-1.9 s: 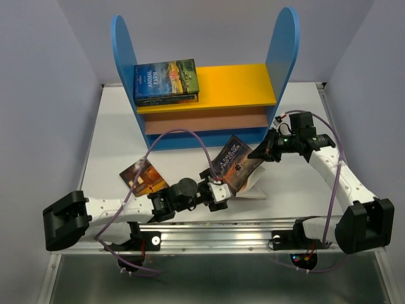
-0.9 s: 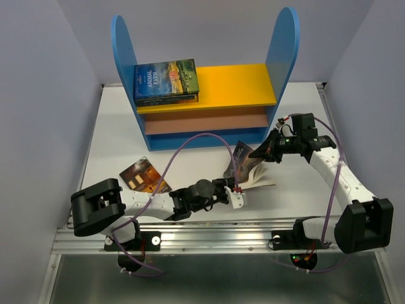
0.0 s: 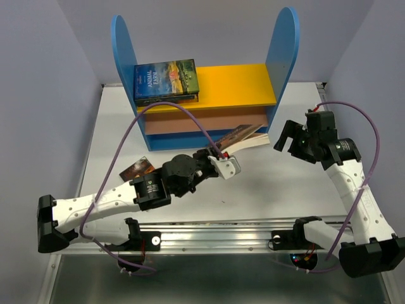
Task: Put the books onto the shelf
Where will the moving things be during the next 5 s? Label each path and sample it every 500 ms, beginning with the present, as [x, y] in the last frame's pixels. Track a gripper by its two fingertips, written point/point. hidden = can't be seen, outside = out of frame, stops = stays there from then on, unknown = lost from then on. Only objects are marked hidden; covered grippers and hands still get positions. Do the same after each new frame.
dark A Tale of Two Cities book: [240, 139] [220, 85] [196, 55] [179, 66] [167, 71] [165, 74] stops
robot's left gripper: [221, 145]/[224, 150] [208, 82]/[213, 87] [193, 64]/[196, 68] [184, 73]/[186, 77] [173, 77]/[174, 82] [168, 74]/[175, 88] [176, 71]/[189, 92] [166, 75]/[197, 89] [198, 111]/[198, 111] [190, 97]/[190, 97] [184, 94]/[184, 94]
robot's right gripper: [276, 147]/[298, 155] [276, 151]/[298, 158] [277, 152]/[299, 159] [277, 155]/[299, 162] [277, 155]/[299, 162] [277, 155]/[299, 162] [274, 157]/[296, 162] [270, 158]/[291, 161] [270, 160]/[291, 162] [272, 160]/[293, 163] [273, 159]/[294, 163]

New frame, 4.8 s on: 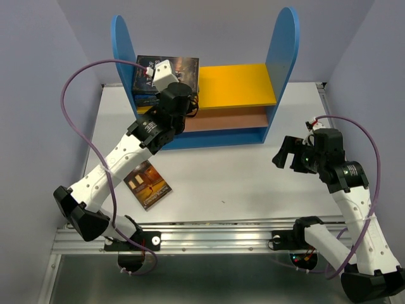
orange-brown Edward Tulane book: [146, 183] [146, 183] [146, 183] [146, 183] [146, 183] [146, 183] [146, 182] [151, 181] [178, 181] [197, 182] [213, 183]
robot's left gripper: [186, 95]/[186, 95] [182, 90]/[182, 90] [183, 97]/[185, 96] [155, 170]/[172, 156] [128, 187]/[137, 168] [120, 187]/[130, 169] [122, 182]/[131, 164] [128, 177]/[135, 163] [158, 181]/[164, 172] [187, 185]/[194, 178] [194, 188]/[201, 181]
robot's right gripper: [273, 160]/[294, 163] [273, 159]/[295, 163] [273, 160]/[294, 163] [263, 169]/[281, 171] [259, 173]/[276, 175] [259, 173]/[276, 175] [260, 174]/[277, 175] [260, 175]/[277, 177] [258, 176]/[275, 179] [248, 180]/[264, 183] [228, 184]/[244, 185]

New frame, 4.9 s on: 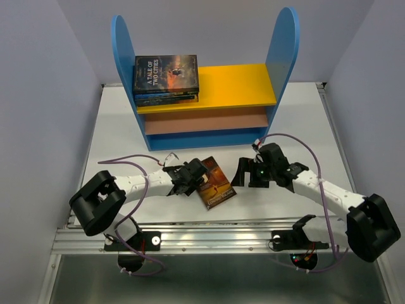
orange-brown Edward Tulane book: [212, 183] [216, 182] [219, 183] [219, 177] [223, 155] [234, 140] [236, 141] [233, 148] [231, 155] [229, 125] [221, 78]
robot's left gripper: [193, 187]/[200, 181] [198, 187]/[204, 181] [204, 187]/[209, 182] [197, 192]/[211, 178] [202, 155]/[221, 160] [222, 126]/[227, 154] [219, 144]/[213, 166] [226, 143]/[221, 161] [224, 149]/[223, 152] [222, 127]/[223, 131] [213, 53]/[215, 57]
robot's right gripper: [230, 184]/[247, 186] [219, 186]/[232, 187] [220, 185]/[225, 185] [226, 184]/[229, 184] [226, 157]/[229, 157] [241, 146]/[243, 147] [241, 143]/[243, 144] [239, 150]/[241, 151] [237, 148]/[252, 157] [265, 142]/[288, 148] [268, 151]/[291, 156]

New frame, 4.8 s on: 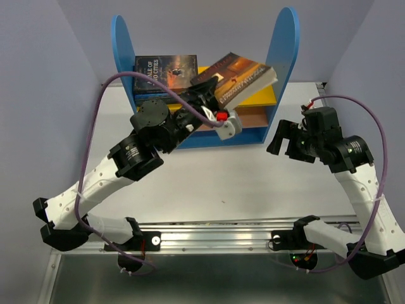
orange-brown Edward Tulane book: [234, 81] [203, 72] [177, 66] [165, 70] [166, 72] stops
robot's left gripper: [218, 78]/[220, 82] [196, 62]/[198, 66] [170, 69]/[172, 72] [158, 74]/[160, 77] [154, 71]/[159, 86] [158, 77]/[164, 96] [157, 71]/[164, 91] [157, 69]/[167, 92] [159, 77]/[176, 103] [173, 103]/[173, 103] [180, 111]/[180, 111]
robot's right gripper: [269, 148]/[292, 154] [268, 151]/[291, 155] [268, 151]/[291, 155] [267, 150]/[290, 154] [267, 150]/[290, 154] [263, 151]/[286, 155] [263, 151]/[286, 155] [264, 151]/[286, 155] [262, 153]/[283, 155] [238, 139]/[249, 138] [219, 84]/[221, 84]

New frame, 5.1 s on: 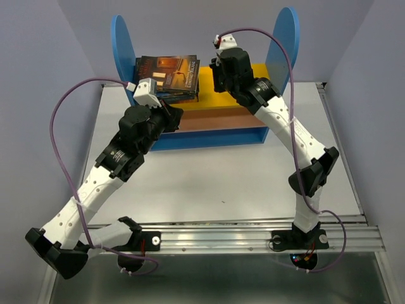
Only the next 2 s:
robot's left gripper: [182, 110]/[182, 110] [182, 107]/[182, 107] [179, 113]/[179, 113] [177, 113]/[177, 113] [164, 113]/[164, 113]
robot's right gripper: [216, 77]/[218, 77] [202, 64]/[204, 63] [192, 57]/[195, 56] [188, 55]/[193, 53] [210, 45]/[218, 42]

